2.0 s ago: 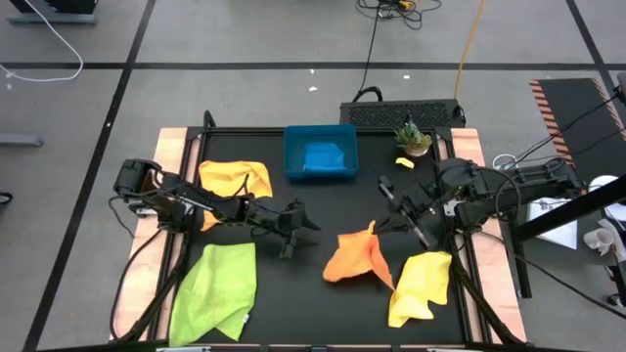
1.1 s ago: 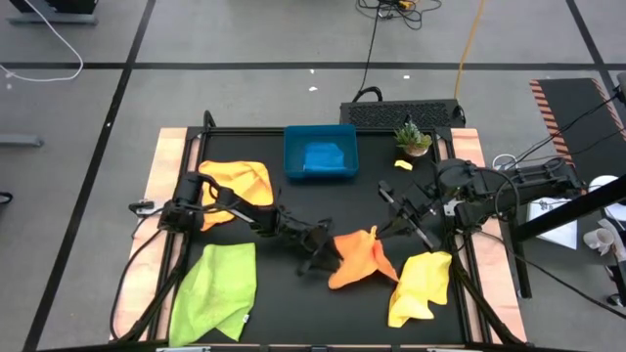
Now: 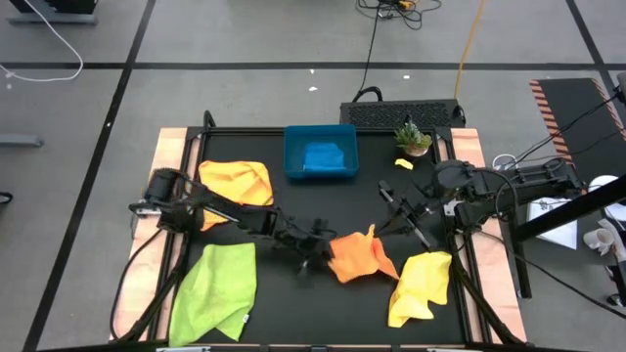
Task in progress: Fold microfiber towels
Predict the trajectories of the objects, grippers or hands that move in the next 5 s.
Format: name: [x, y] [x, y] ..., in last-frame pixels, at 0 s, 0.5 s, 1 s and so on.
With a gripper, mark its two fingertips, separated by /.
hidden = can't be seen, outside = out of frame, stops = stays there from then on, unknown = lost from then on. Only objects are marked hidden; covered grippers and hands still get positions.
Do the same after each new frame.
orange microfiber towel: [360, 257] [336, 241] [321, 264] [315, 263] [315, 259] [316, 255] stops
left gripper: [332, 260]/[334, 257] [298, 235]/[299, 232] [278, 258]/[279, 255] [282, 237]/[283, 234] [289, 228]/[290, 225] [295, 219]/[296, 216] [297, 211]/[299, 201] [296, 241]/[299, 226] [282, 264]/[289, 250] [272, 280]/[279, 264] [263, 282]/[271, 267]
right gripper: [375, 236]/[374, 233] [365, 220]/[364, 217] [377, 246]/[376, 243] [359, 222]/[358, 219] [361, 216]/[360, 213] [362, 210]/[362, 207] [366, 214]/[363, 203] [361, 242]/[357, 233] [350, 276]/[345, 267] [350, 299]/[344, 289] [353, 303]/[347, 292]

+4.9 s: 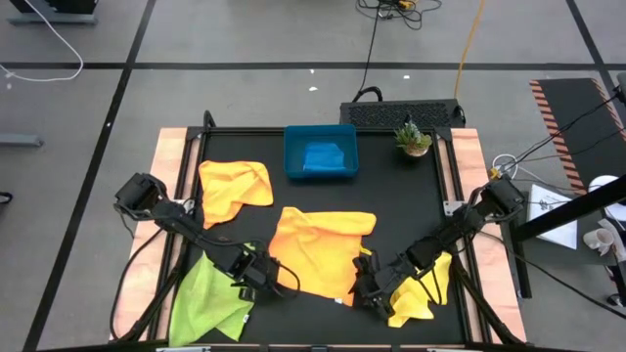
orange microfiber towel: [316, 253] [316, 253] [316, 253] [317, 253] [316, 256] [321, 262] [326, 255] [331, 222] [334, 190] [328, 226] [322, 262]
left gripper: [263, 282]/[272, 267] [262, 282]/[269, 269] [264, 281]/[268, 272] [266, 280]/[268, 276] [268, 281]/[270, 278] [282, 302]/[284, 299] [280, 253]/[281, 250] [276, 197]/[277, 194] [274, 165]/[274, 162] [267, 202]/[268, 199] [260, 239]/[261, 236]
right gripper: [353, 303]/[347, 292] [352, 301]/[347, 291] [350, 297]/[347, 290] [348, 293]/[346, 289] [350, 295]/[348, 291] [358, 294]/[356, 291] [378, 255]/[376, 252] [388, 212]/[387, 209] [389, 185]/[388, 182] [387, 210]/[386, 207] [384, 236]/[383, 233]

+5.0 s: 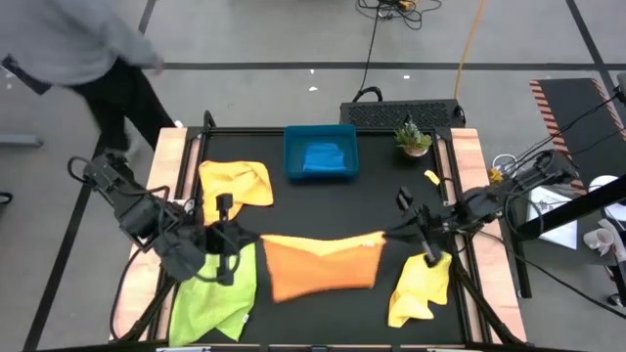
orange microfiber towel: [322, 262] [324, 253] [326, 247] [328, 243] [329, 244] [329, 249] [329, 250] [328, 251] [328, 251] [327, 252] [323, 239]
left gripper: [260, 239]/[261, 236] [275, 216]/[276, 213] [285, 203]/[286, 200] [285, 206]/[286, 203] [284, 222]/[285, 219] [282, 249]/[283, 246] [281, 257]/[282, 254] [283, 260]/[284, 255] [288, 256]/[289, 247] [293, 252]/[294, 239] [292, 236]/[294, 224]
right gripper: [384, 236]/[383, 233] [373, 215]/[373, 212] [367, 204]/[367, 201] [367, 208]/[367, 205] [371, 222]/[370, 219] [379, 243]/[378, 240] [379, 252]/[378, 249] [377, 255]/[376, 252] [372, 251]/[371, 245] [368, 246]/[367, 238] [365, 236]/[365, 228]

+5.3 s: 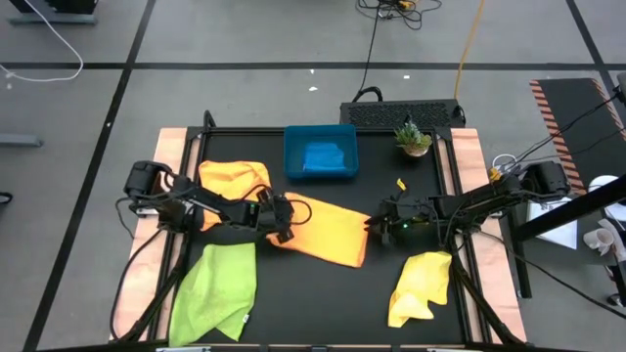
orange microfiber towel: [320, 230] [319, 228] [315, 229] [311, 230] [311, 238] [313, 249] [310, 258] stops
left gripper: [291, 224]/[292, 214] [313, 239]/[312, 226] [316, 245]/[315, 232] [319, 251]/[318, 237] [324, 269]/[323, 257] [330, 294]/[331, 286] [306, 312]/[314, 299] [307, 317]/[314, 304] [309, 311]/[313, 297] [307, 283]/[310, 269] [304, 255]/[306, 241]
right gripper: [364, 230]/[364, 222] [364, 229]/[364, 221] [364, 228]/[363, 220] [364, 228]/[363, 219] [363, 228]/[362, 219] [362, 228]/[361, 219] [362, 241]/[360, 232] [365, 256]/[362, 247] [358, 265]/[354, 256] [346, 259]/[343, 250] [334, 253]/[332, 244]

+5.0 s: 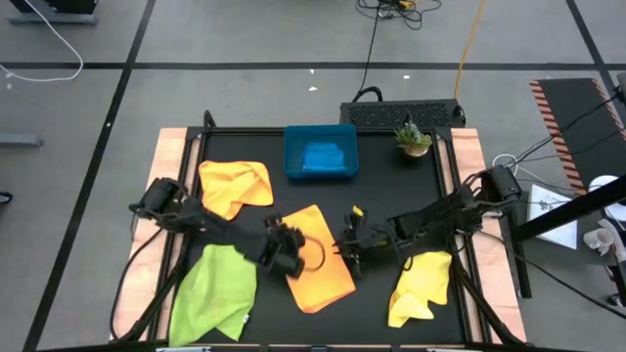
orange microfiber towel: [310, 258] [310, 254] [311, 249] [313, 245] [315, 242] [317, 238] [318, 238] [316, 238] stops
left gripper: [304, 255]/[306, 241] [299, 261]/[302, 247] [294, 267]/[299, 254] [294, 274]/[299, 261] [297, 280]/[301, 270] [301, 286]/[304, 279] [300, 287]/[303, 282] [294, 284]/[297, 279] [290, 281]/[294, 276] [288, 279]/[293, 273] [285, 278]/[290, 272]
right gripper: [334, 253]/[332, 244] [325, 236]/[324, 227] [317, 218]/[316, 209] [317, 221]/[316, 212] [323, 238]/[322, 230] [329, 255]/[328, 248] [330, 258]/[329, 251] [330, 258]/[329, 251] [330, 265]/[329, 258] [331, 276]/[330, 269] [331, 278]/[329, 271]

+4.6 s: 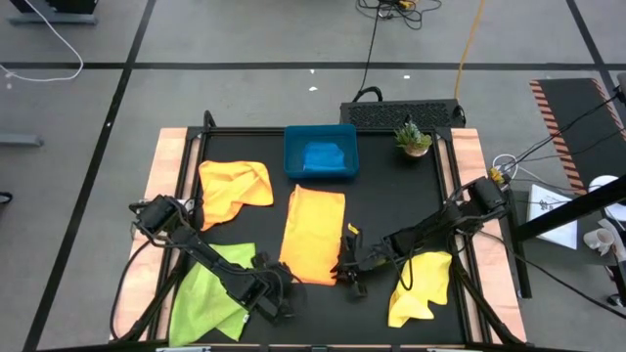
left gripper: [288, 279]/[292, 273] [285, 277]/[289, 271] [282, 276]/[286, 270] [281, 274]/[285, 268] [280, 272]/[284, 266] [279, 271]/[284, 265] [279, 271]/[284, 265] [281, 271]/[285, 265] [286, 270]/[289, 265] [297, 268]/[300, 263] [304, 273]/[307, 268]
right gripper: [332, 278]/[330, 271] [331, 278]/[329, 271] [331, 278]/[329, 271] [331, 278]/[329, 271] [331, 278]/[329, 271] [331, 278]/[329, 271] [331, 278]/[329, 271] [332, 277]/[330, 270] [340, 275]/[338, 268] [344, 276]/[343, 269] [347, 275]/[346, 268]

